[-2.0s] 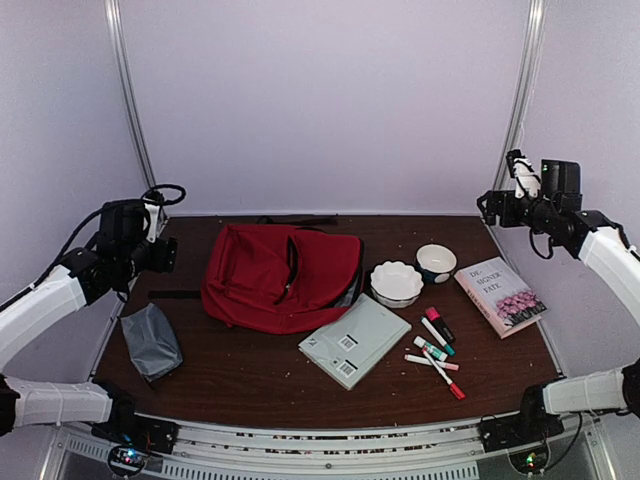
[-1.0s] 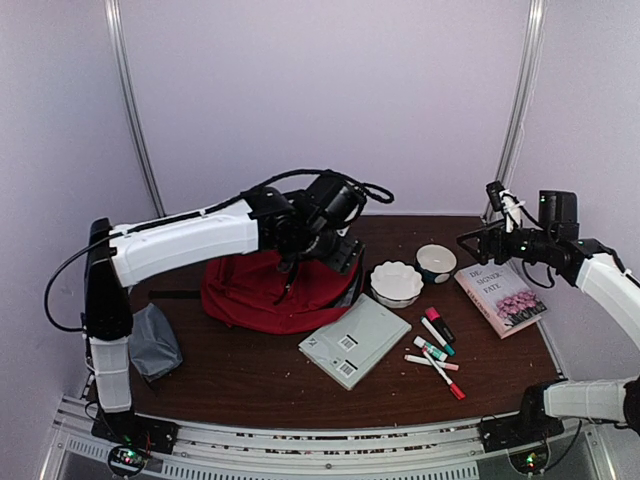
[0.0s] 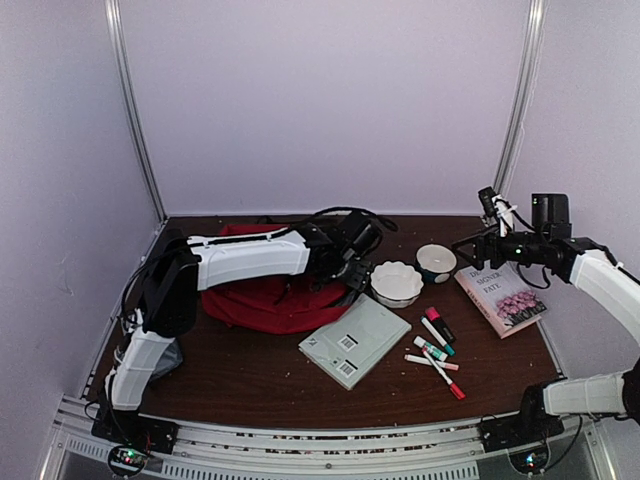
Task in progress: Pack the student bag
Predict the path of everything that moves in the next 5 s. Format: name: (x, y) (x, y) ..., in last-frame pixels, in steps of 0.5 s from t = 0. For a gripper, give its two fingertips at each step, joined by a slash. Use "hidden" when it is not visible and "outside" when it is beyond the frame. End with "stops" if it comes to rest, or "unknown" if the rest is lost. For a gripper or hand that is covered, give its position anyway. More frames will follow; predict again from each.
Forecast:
red backpack: (283, 277) (283, 277) (283, 277) (283, 277) (283, 277) (273, 283) (244, 293) (237, 307) (234, 309) (233, 309) (249, 297)
robot's left gripper: (336, 264)/(363, 276) (345, 262)/(365, 269) (344, 261)/(353, 264) (344, 261)/(364, 267) (343, 268)/(358, 272) (333, 261)/(333, 261) (272, 274)/(272, 274) (244, 314)/(261, 326) (138, 286)/(173, 279) (142, 297)/(171, 287) (187, 270)/(208, 262)
robot's right gripper: (453, 247)/(471, 236) (452, 248)/(469, 237) (452, 249)/(468, 238) (452, 250)/(468, 239) (451, 250)/(467, 239) (451, 250)/(464, 240) (410, 256)/(419, 239) (349, 309)/(348, 289) (316, 336)/(312, 309) (287, 338)/(285, 313) (279, 313)/(279, 311)

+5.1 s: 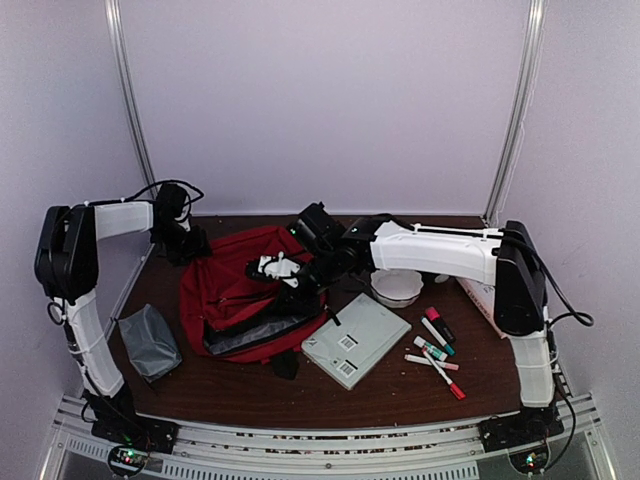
robot's left gripper: (193, 262)/(213, 254) (195, 218)/(218, 213) (207, 278)/(226, 283) (266, 321)/(282, 334) (323, 355)/(345, 368) (317, 365)/(344, 372) (308, 366)/(336, 372) (308, 364)/(337, 368) (299, 365)/(327, 369) (310, 371)/(335, 377) (310, 366)/(336, 376)
robot's right gripper: (277, 309)/(277, 308) (272, 267)/(272, 266) (283, 278)/(291, 265) (383, 290)/(393, 279) (426, 308)/(436, 297) (412, 324)/(423, 312) (400, 330)/(410, 316) (394, 342)/(402, 329) (395, 345)/(401, 334) (376, 324)/(381, 313) (378, 324)/(385, 311)

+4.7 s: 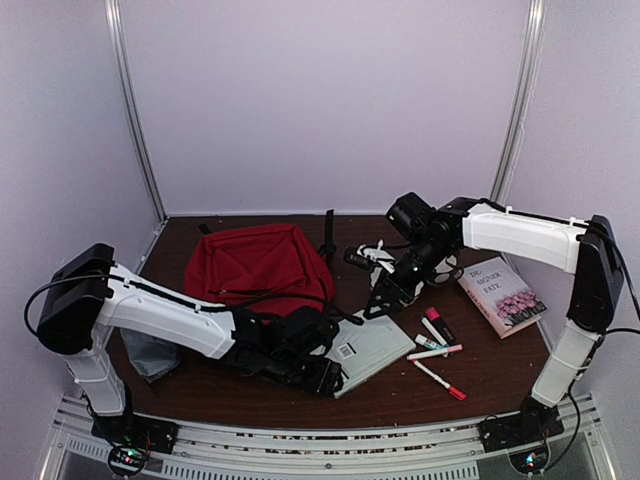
pale grey notebook with barcodes: (357, 350) (356, 349) (355, 349) (355, 349) (354, 352) (354, 351) (347, 342) (334, 344) (335, 341) (335, 338) (335, 336)
robot's left gripper: (317, 377)/(341, 386) (314, 328)/(342, 340) (349, 305)/(373, 315) (339, 313)/(359, 321) (339, 331)/(356, 337) (334, 334)/(351, 339) (321, 322)/(340, 327) (284, 355)/(310, 360) (302, 366)/(328, 363) (309, 358)/(319, 353) (316, 350)/(325, 345)
robot's right gripper: (366, 316)/(371, 305) (394, 330)/(401, 318) (401, 354)/(408, 345) (393, 362)/(401, 357) (390, 369)/(398, 365) (388, 367)/(397, 363) (366, 345)/(376, 344) (350, 336)/(361, 334) stops

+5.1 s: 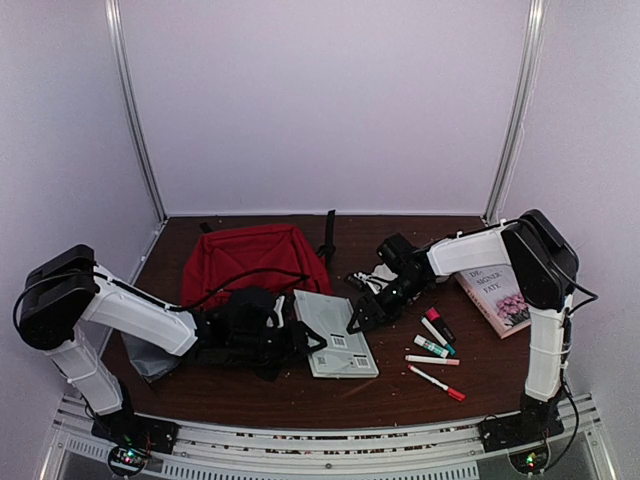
pale grey notebook with barcodes: (335, 335) (330, 331) (281, 302) (201, 284) (168, 303) (165, 305) (158, 313) (164, 314) (191, 322) (221, 331) (252, 340)
robot's left gripper: (316, 349)/(326, 343) (325, 344)/(332, 340) (285, 310)/(291, 308) (173, 306)/(180, 305) (154, 320)/(160, 318) (154, 321)/(160, 319) (145, 330)/(152, 329) (150, 329)/(157, 328) (200, 337)/(206, 339) (251, 352)/(256, 354) (245, 348)/(249, 347)
robot's right gripper: (348, 332)/(359, 331) (348, 331)/(358, 330) (359, 306)/(363, 298) (321, 318)/(323, 300) (276, 359)/(279, 330) (279, 338)/(282, 324) (274, 316)/(280, 299) (268, 318)/(268, 316) (274, 262)/(274, 261) (274, 246)/(275, 245) (292, 266)/(292, 266)

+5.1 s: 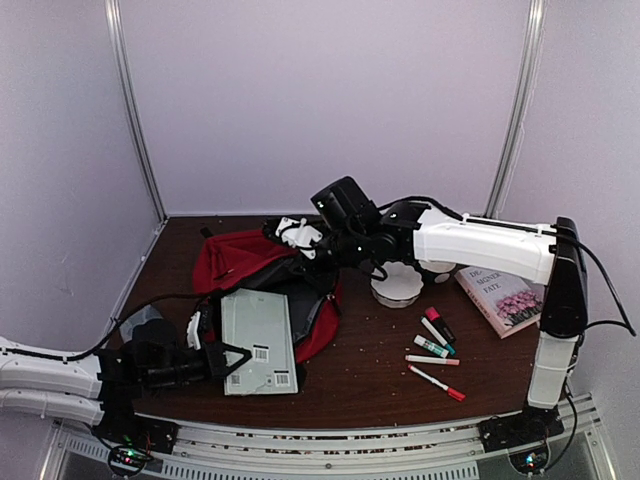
red backpack: (265, 296) (275, 296) (283, 299) (299, 295) (309, 299) stops
pale grey notebook with barcodes: (258, 342) (288, 339) (285, 316) (300, 295) (303, 299) (296, 304) (294, 306) (294, 306) (295, 303) (298, 297) (300, 290)
robot's left gripper: (245, 354)/(248, 353) (275, 351)/(278, 347) (271, 321)/(272, 317) (296, 298)/(297, 293) (285, 304)/(294, 289) (244, 302)/(262, 290) (271, 340)/(274, 340) (281, 341)/(281, 341) (277, 350)/(277, 350) (285, 331)/(285, 331) (292, 316)/(292, 316)
robot's right gripper: (292, 268)/(292, 268) (290, 270)/(290, 270) (295, 271)/(295, 270) (298, 284)/(298, 283) (299, 289)/(300, 288) (306, 274)/(306, 274) (302, 272)/(302, 271) (300, 274)/(300, 273) (298, 280)/(298, 279) (296, 288)/(296, 287) (297, 290)/(297, 289)

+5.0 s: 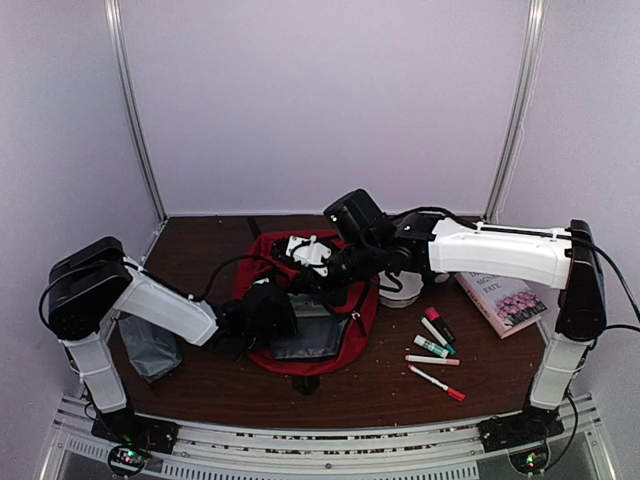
book with pink flowers on the cover: (501, 296) (501, 296) (501, 296) (501, 296) (501, 296) (501, 296) (501, 296) (494, 309) (484, 321) (479, 322) (481, 316)
robot's left gripper: (292, 317)/(292, 317) (272, 330)/(285, 330) (242, 329)/(261, 330) (242, 309)/(266, 314) (273, 308)/(305, 319) (298, 309)/(329, 322) (315, 306)/(346, 321) (316, 307)/(346, 323) (310, 319)/(339, 334) stops
robot's right gripper: (297, 290)/(297, 289) (295, 298)/(295, 294) (335, 346)/(334, 319) (449, 289)/(460, 273) (511, 289)/(530, 281) (510, 283)/(531, 273) (507, 291)/(526, 285) (508, 312)/(522, 309) (504, 316)/(512, 316) (505, 312)/(508, 312) (508, 300)/(508, 300)

